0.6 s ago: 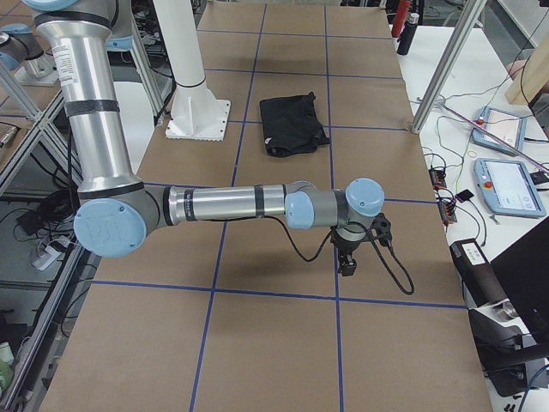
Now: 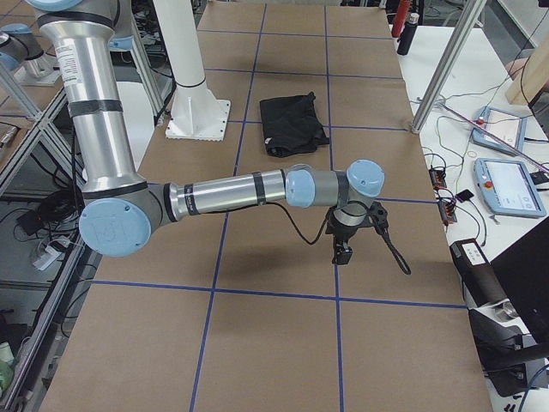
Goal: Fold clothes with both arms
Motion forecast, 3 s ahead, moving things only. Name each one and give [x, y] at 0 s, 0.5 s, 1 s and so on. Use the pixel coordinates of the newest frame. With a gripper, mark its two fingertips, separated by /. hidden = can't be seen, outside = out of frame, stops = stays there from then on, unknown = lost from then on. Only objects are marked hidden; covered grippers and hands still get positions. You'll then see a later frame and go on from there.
robot's right gripper: [329, 235]/[336, 261] [327, 229]/[333, 255] [323, 221]/[329, 248] [317, 215]/[325, 241] [315, 212]/[323, 238] [311, 212]/[319, 238] [312, 208]/[320, 233]

